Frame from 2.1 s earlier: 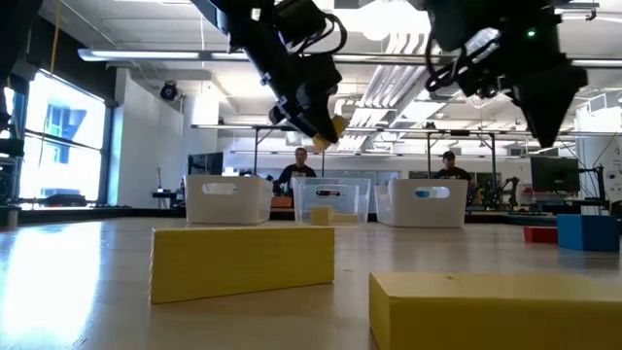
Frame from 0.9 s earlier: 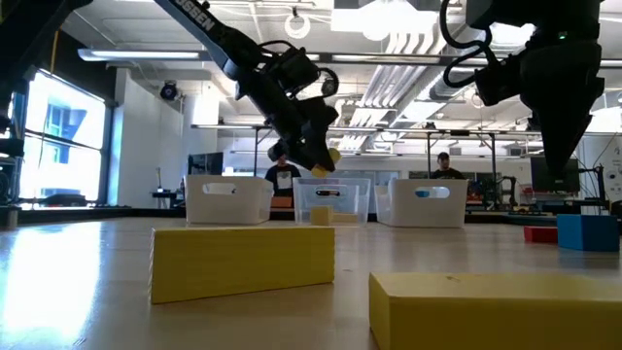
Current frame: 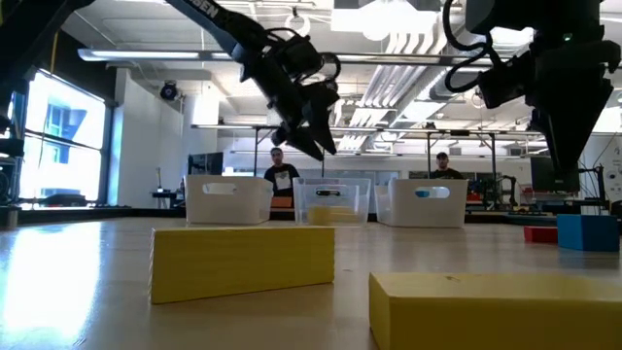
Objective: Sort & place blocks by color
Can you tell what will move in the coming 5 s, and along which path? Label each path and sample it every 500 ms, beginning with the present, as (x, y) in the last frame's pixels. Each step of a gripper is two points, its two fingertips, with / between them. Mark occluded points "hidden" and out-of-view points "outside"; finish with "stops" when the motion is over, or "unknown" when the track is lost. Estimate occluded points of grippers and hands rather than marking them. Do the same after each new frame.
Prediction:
red rectangular block: (554, 235) (554, 235) (555, 236) (545, 225) (507, 190) (429, 125) (392, 106) (375, 104) (358, 95) (349, 89) (341, 96)
robot's left gripper: (323, 159)/(334, 154) (315, 151)/(324, 146) (297, 100)/(305, 93) (282, 62)/(290, 51) (281, 67)/(292, 52) (286, 68)/(298, 51) (315, 84)/(328, 65) (340, 93)/(353, 70) (342, 92)/(355, 70) (342, 94)/(352, 77) (342, 92)/(344, 89)
robot's right gripper: (565, 170)/(561, 176) (593, 220)/(577, 216) (617, 250)/(597, 242) (599, 235)/(592, 231) (557, 204)/(552, 201) (438, 134)/(436, 133) (407, 119)/(405, 116) (390, 118)/(388, 115) (368, 108)/(368, 104) (361, 104)/(362, 101) (361, 105)/(362, 100)

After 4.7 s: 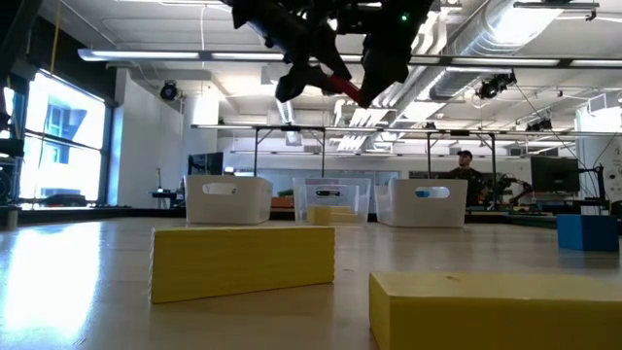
red rectangular block: (349, 89) (336, 100) (276, 129) (244, 145) (238, 149) (237, 158) (229, 178) hidden hidden hidden hidden
robot's left gripper: (342, 92)/(349, 82) (334, 100)/(336, 97) (271, 134)/(273, 134) (236, 139)/(238, 140) (233, 142)/(235, 143) (234, 149)/(236, 150) (229, 178)/(231, 179) (212, 175)/(219, 178) (222, 129)/(229, 131) (226, 94)/(234, 92) (228, 91)/(235, 89)
robot's right gripper: (361, 104)/(362, 100) (361, 107)/(363, 100) (365, 113)/(367, 106) (365, 114)/(367, 112) (371, 98)/(370, 106) (386, 77)/(383, 90) (396, 67)/(390, 82) (386, 30)/(378, 55) outside outside (479, 93)/(419, 143)

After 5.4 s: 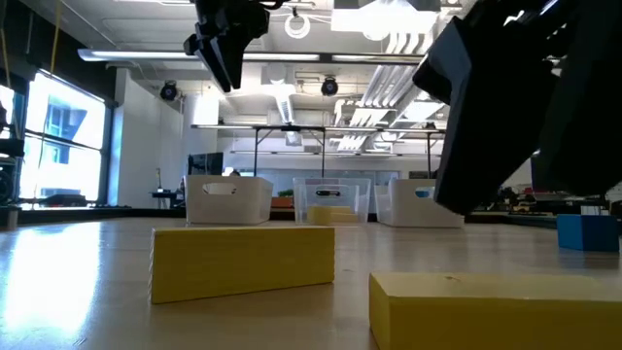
yellow rectangular block: (501, 313) (499, 312) (493, 309) (438, 249) (337, 138) (342, 143) (348, 148) (349, 161) (346, 186) (345, 220) (345, 220)
robot's left gripper: (228, 91)/(235, 89) (228, 92)/(236, 89) (228, 92)/(236, 89) (228, 92)/(236, 89) (229, 91)/(234, 87) (227, 90)/(230, 86) (226, 75)/(226, 69) (222, 65)/(220, 57) stops
robot's right gripper: (526, 177)/(444, 200) (558, 338)/(462, 299) outside/(486, 331) (432, 212)/(419, 210) (341, 130)/(344, 131) (348, 119)/(353, 117) (351, 140)/(354, 139) (348, 167)/(350, 167) (347, 176)/(352, 175) (369, 171)/(372, 170) (405, 134)/(403, 137)

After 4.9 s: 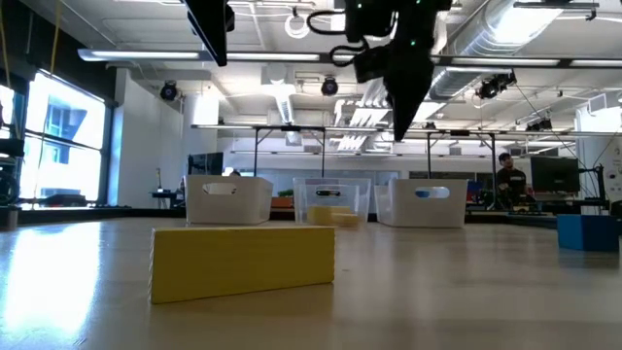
blue hexagonal block: (588, 232) (588, 232) (588, 232) (588, 232) (584, 231) (532, 212) (479, 193) (430, 176) (420, 174) (420, 182) hidden
robot's left gripper: (223, 65)/(221, 57) (223, 65)/(221, 57) (223, 65)/(222, 57) (224, 65)/(223, 57) (237, 63)/(236, 55) (237, 63)/(236, 55) (237, 63)/(236, 55) (237, 63)/(237, 55) (237, 63)/(236, 55) (237, 63)/(236, 54) (229, 50)/(230, 38)
robot's right gripper: (398, 138)/(397, 141) (446, 105)/(434, 115) (476, 94)/(458, 100) (568, 175)/(533, 173) (604, 224)/(561, 217) (590, 235)/(569, 232) (531, 222)/(518, 219) (423, 174)/(419, 170) (406, 162)/(407, 158) (418, 173)/(422, 169) (413, 173)/(420, 167)

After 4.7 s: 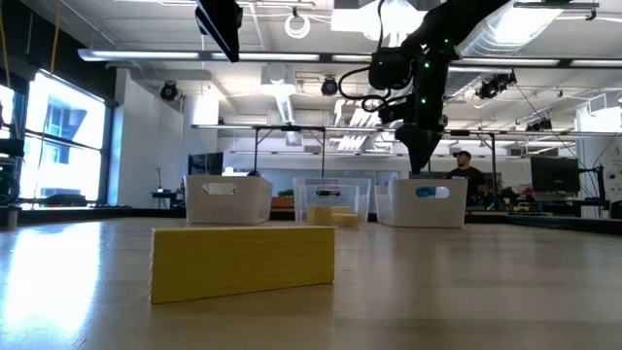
yellow rectangular block: (241, 262) (241, 262) (241, 262) (241, 262) (241, 262) (241, 262) (249, 262) (287, 260) (308, 229) (338, 143) (343, 137)
robot's left gripper: (236, 61)/(235, 52) (231, 40)/(233, 25) (235, 26)/(244, 8) (246, 81)/(259, 66) (236, 143)/(254, 134) (265, 139)/(291, 117) (256, 230)/(282, 223) (266, 291)/(291, 300) (297, 249)/(299, 250) (333, 149)/(335, 148) (337, 146)/(339, 146)
robot's right gripper: (415, 173)/(420, 167) (413, 173)/(420, 167) (412, 174)/(419, 169) (413, 174)/(421, 169) (414, 174)/(421, 169) (414, 174)/(421, 169) (413, 174)/(421, 169) (411, 173)/(419, 169) (418, 155)/(422, 150) (435, 102)/(436, 106) (461, 60)/(457, 72)

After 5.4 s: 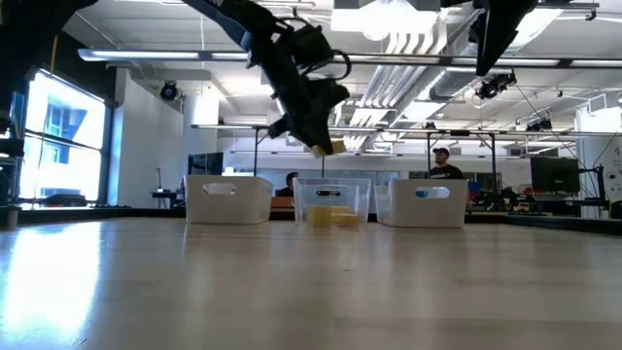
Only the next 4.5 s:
yellow rectangular block: (328, 149) (333, 157) (335, 194) (336, 209) stops
robot's left gripper: (328, 154)/(330, 153) (330, 163)/(335, 162) (329, 161)/(338, 157) (338, 135)/(346, 130) (338, 61)/(345, 49) (335, 43)/(342, 31) stops
robot's right gripper: (487, 61)/(480, 75) (498, 58)/(490, 73) (515, 46)/(504, 66) outside/(581, 31) outside outside outside outside outside outside

